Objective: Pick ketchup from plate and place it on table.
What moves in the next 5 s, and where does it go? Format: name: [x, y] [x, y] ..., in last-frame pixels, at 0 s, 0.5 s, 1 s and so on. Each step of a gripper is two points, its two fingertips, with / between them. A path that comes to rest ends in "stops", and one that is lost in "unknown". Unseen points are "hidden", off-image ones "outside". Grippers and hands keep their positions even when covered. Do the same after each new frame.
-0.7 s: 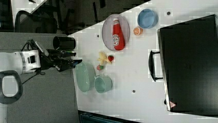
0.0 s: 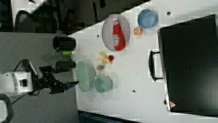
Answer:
red ketchup bottle: [118, 36] [118, 36] [118, 36] [118, 36] [118, 36] [118, 35] [118, 34] [117, 33] [114, 35] [99, 39] [91, 47]
black robot gripper: [79, 82]/[69, 69] [92, 71]/[83, 60] [102, 61]/[94, 54] [109, 51]/[102, 48] [117, 46]/[111, 44] [123, 42]/[117, 40] [124, 38]/[119, 37] [123, 37]/[119, 36] [119, 39]/[115, 38] [106, 45]/[100, 44] [98, 54]/[92, 54]

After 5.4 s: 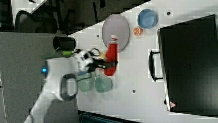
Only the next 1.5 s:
red ketchup bottle: [111, 57] [119, 60] [126, 64] [133, 67]
black robot gripper: [118, 63]/[112, 63] [117, 61]/[109, 60] [116, 59]/[106, 57] [115, 58]/[103, 54]

